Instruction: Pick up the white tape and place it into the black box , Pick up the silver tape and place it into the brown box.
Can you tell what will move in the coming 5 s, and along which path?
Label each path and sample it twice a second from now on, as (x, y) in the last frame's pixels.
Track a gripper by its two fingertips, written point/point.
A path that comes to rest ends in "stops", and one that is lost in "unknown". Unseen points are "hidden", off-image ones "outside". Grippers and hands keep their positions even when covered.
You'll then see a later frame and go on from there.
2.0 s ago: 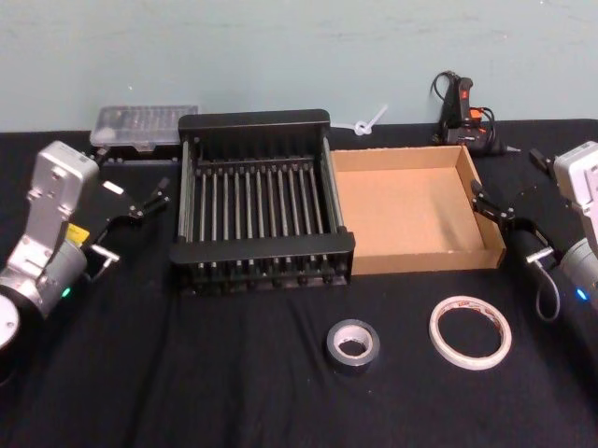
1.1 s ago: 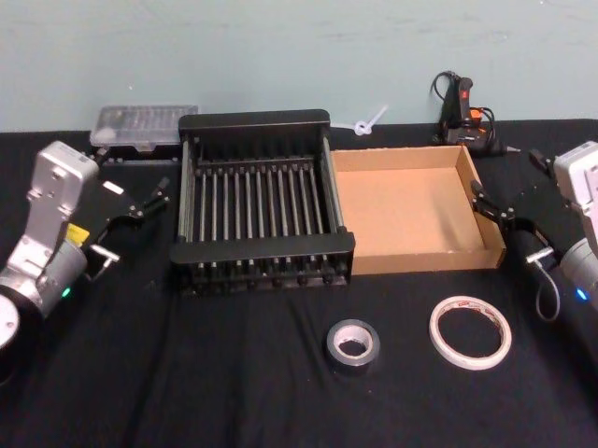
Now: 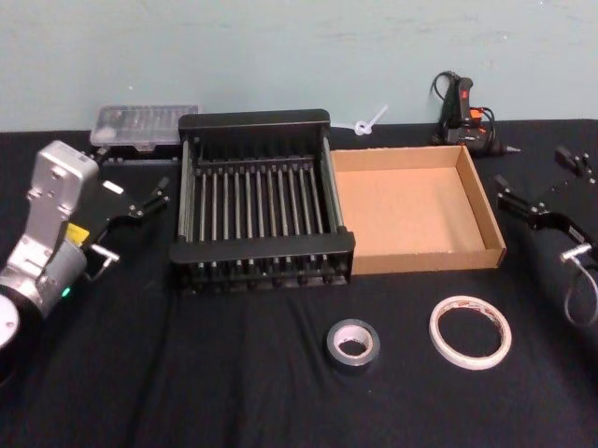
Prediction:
robot's right gripper: (497, 175)/(554, 151) (499, 221)/(553, 196) (480, 281)/(528, 255) (472, 315)/(518, 289) (465, 326)/(510, 300) (459, 328)/(504, 302) (455, 330)/(499, 304) (454, 332)/(498, 306) (455, 331)/(499, 305) (455, 330)/(499, 304) (463, 325)/(489, 309)

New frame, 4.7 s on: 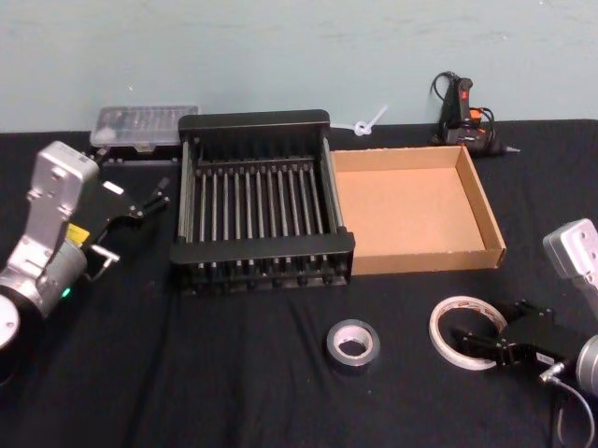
white tape roll: (470, 333) (463, 340) (459, 343) (457, 324) (444, 269) (411, 222) (368, 190) (329, 183) (299, 177) (297, 194) (296, 211)
robot's right gripper: (457, 328)/(495, 306) (468, 322)/(486, 312) (477, 319)/(482, 316) (475, 313)/(480, 310) (465, 245)/(471, 242) (436, 196)/(442, 193) (388, 168)/(393, 164) (339, 157)/(343, 153) (314, 153)/(319, 149) (313, 154)/(321, 148) (302, 161)/(329, 140)

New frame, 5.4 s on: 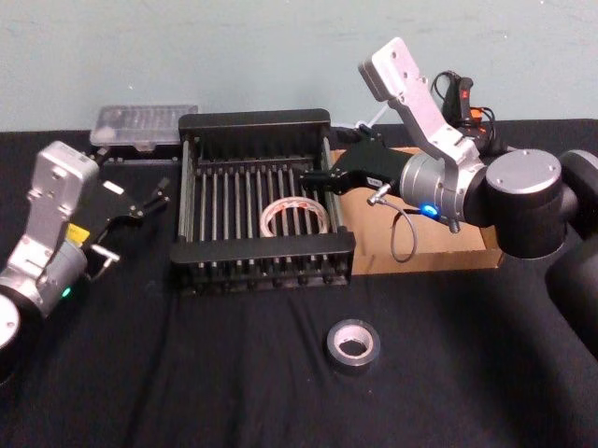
robot's right gripper: (296, 167)/(336, 135) (310, 170)/(351, 138) (348, 199)/(389, 164) (374, 279)/(408, 236) (359, 333)/(389, 288) (353, 341)/(383, 296) (350, 339)/(380, 296) (348, 341)/(378, 298) (348, 341)/(378, 299) (351, 337)/(374, 303) (359, 326)/(368, 313)

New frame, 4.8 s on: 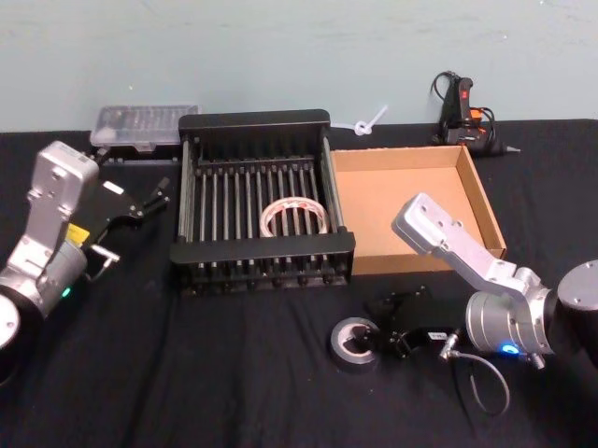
silver tape roll: (357, 344) (363, 342) (365, 333) (381, 286) (407, 227) (414, 219) (413, 231) (413, 236) stops
robot's right gripper: (355, 331)/(370, 309) (362, 323)/(367, 316) (363, 320)/(368, 313) (383, 267)/(389, 260) (413, 209)/(421, 204) (422, 200)/(430, 196) (422, 201)/(429, 196) (410, 206)/(435, 192) (402, 212)/(444, 187) (413, 194)/(459, 168) (440, 167)/(493, 139)

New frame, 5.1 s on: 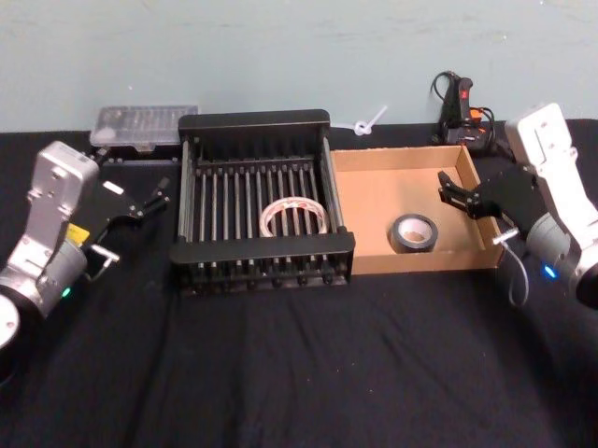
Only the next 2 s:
robot's right gripper: (443, 174)/(496, 146) (448, 200)/(502, 174) stops

